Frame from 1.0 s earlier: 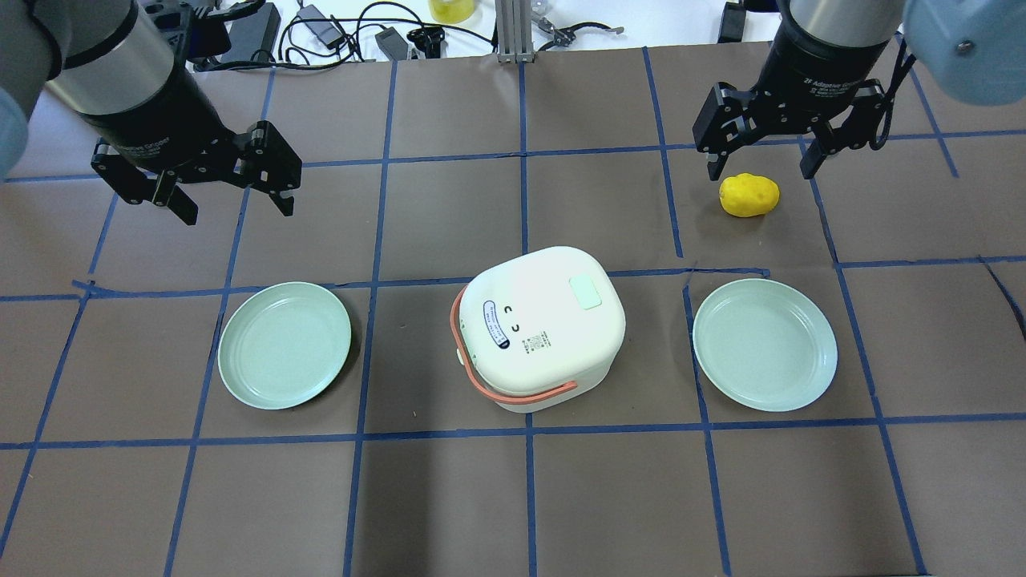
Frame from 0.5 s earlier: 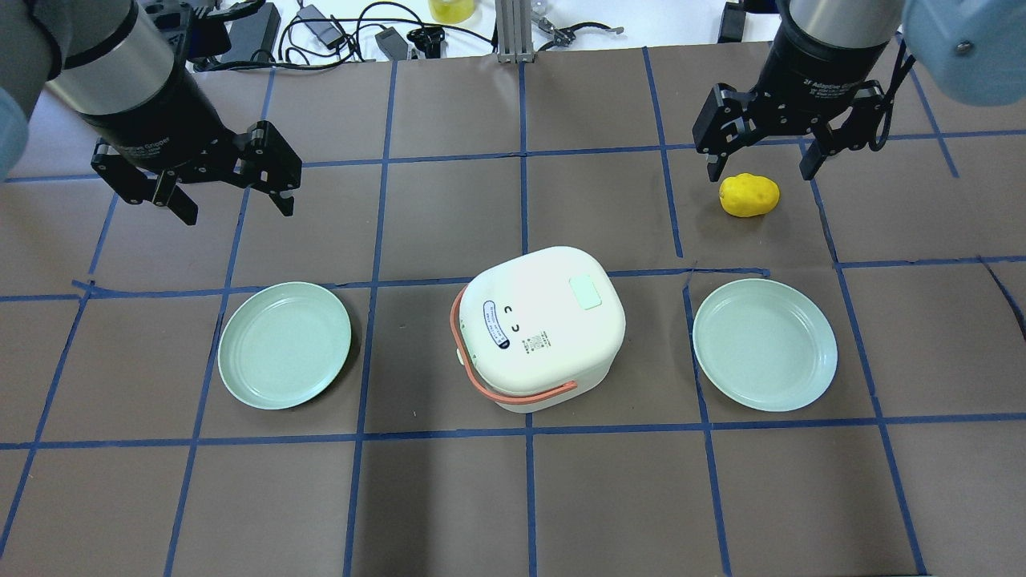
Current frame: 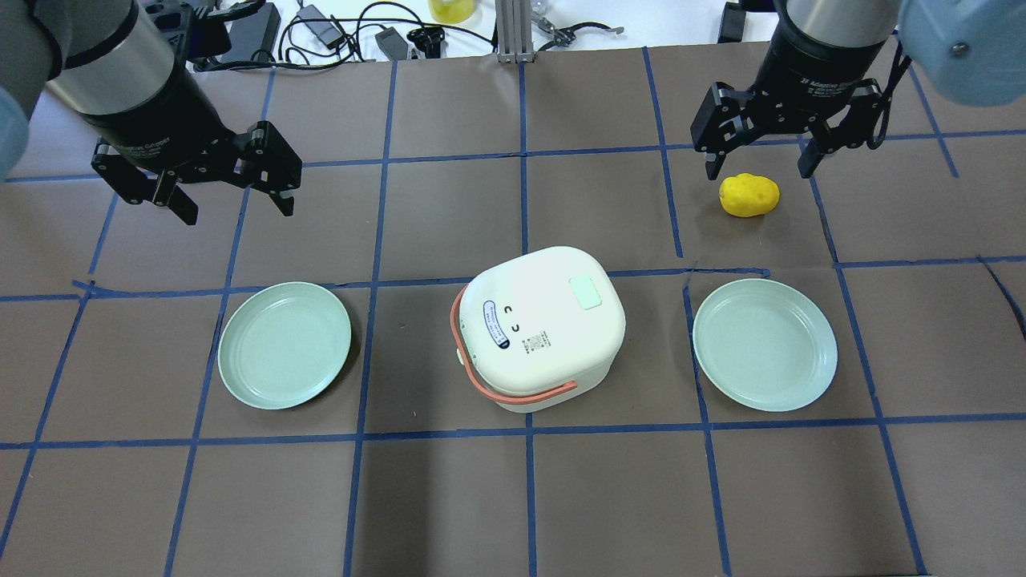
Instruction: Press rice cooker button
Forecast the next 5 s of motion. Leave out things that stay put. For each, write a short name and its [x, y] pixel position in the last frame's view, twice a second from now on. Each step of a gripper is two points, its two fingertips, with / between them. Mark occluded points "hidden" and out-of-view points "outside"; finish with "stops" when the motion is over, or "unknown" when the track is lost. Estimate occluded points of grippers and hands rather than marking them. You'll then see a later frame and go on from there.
robot's right gripper: [714, 172]/[800, 171] [715, 172]/[800, 171] [710, 166]/[791, 166] [677, 186]/[697, 188] [624, 223]/[624, 223] [603, 255]/[603, 255] [592, 264]/[592, 264] [591, 271]/[591, 271] stops

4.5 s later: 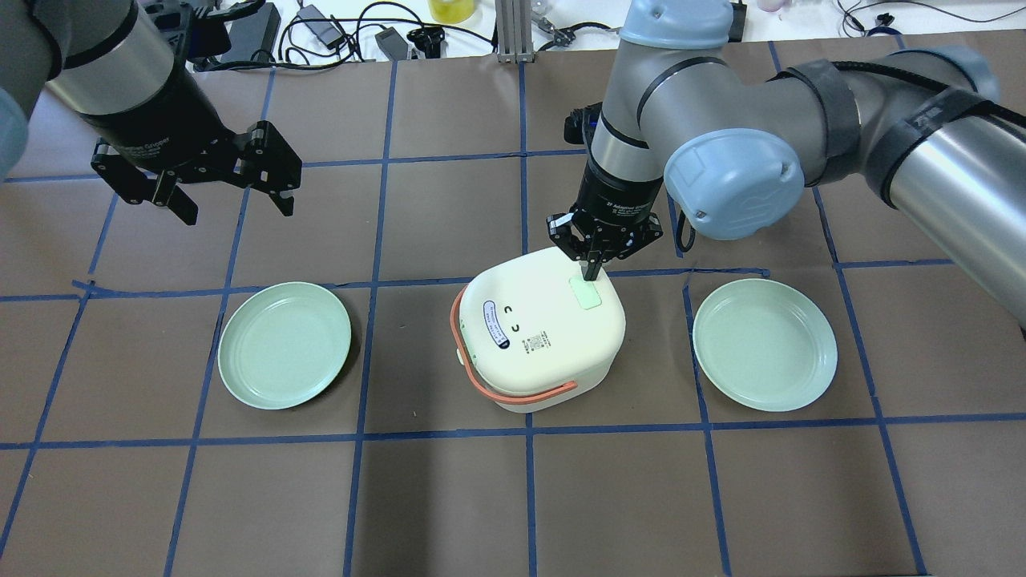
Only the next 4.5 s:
white rice cooker lid: [542, 319] [542, 319] [542, 319] [542, 319] [541, 314] [527, 307] [492, 305] [471, 305] stops
robot's right gripper: [590, 272]/[590, 272] [584, 271]/[584, 271] [584, 274]/[584, 274] [585, 285]/[585, 285] [576, 278]/[576, 278] [545, 236]/[572, 239] [553, 164]/[639, 180] [634, 150]/[721, 153] [723, 129]/[810, 127] [776, 126]/[862, 123]

